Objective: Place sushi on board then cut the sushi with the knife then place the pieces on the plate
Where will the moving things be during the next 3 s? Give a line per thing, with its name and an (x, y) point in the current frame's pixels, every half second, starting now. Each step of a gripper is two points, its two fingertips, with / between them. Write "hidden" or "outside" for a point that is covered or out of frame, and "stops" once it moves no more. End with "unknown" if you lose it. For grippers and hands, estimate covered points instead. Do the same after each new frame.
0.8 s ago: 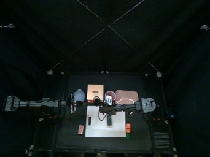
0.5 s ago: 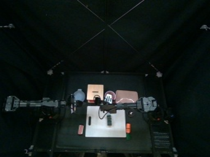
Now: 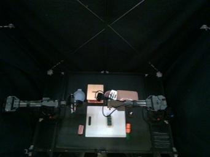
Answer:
slotted spatula with red handle: (111, 97) (117, 96) (116, 101) (115, 106) (116, 108) stops
left gripper: (85, 104)/(85, 103) (86, 104)/(86, 102) (88, 106)/(88, 101) (91, 108)/(90, 100) (97, 111)/(97, 103) (101, 111)/(101, 104) (102, 110)/(102, 106)
right gripper: (110, 100)/(111, 98) (116, 98)/(116, 96) (115, 103)/(116, 102) (115, 108)/(115, 107) (115, 111)/(115, 109) stops

